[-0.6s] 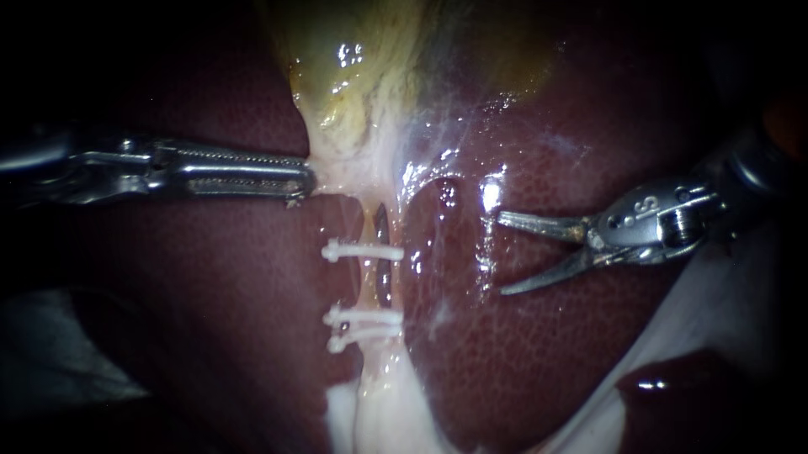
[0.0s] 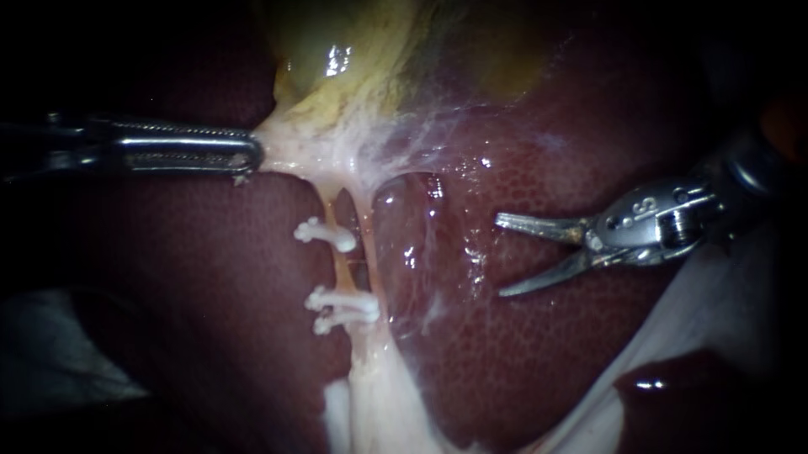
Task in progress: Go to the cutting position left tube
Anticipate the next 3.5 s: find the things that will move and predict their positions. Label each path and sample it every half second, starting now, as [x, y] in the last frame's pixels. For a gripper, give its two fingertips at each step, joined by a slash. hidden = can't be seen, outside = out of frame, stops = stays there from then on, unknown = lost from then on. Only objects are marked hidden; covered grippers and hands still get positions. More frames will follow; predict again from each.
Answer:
yellowish tube with white clips: [343, 269] [344, 269] [344, 270] [344, 270] [342, 271] [339, 271] [334, 273] [328, 275]
right gripper: [496, 219]/[499, 294] [436, 234]/[439, 304] [376, 248]/[379, 314] [344, 256]/[346, 320] [331, 261]/[332, 325] [289, 263]/[295, 322] [263, 266]/[269, 324] [242, 269]/[247, 328]

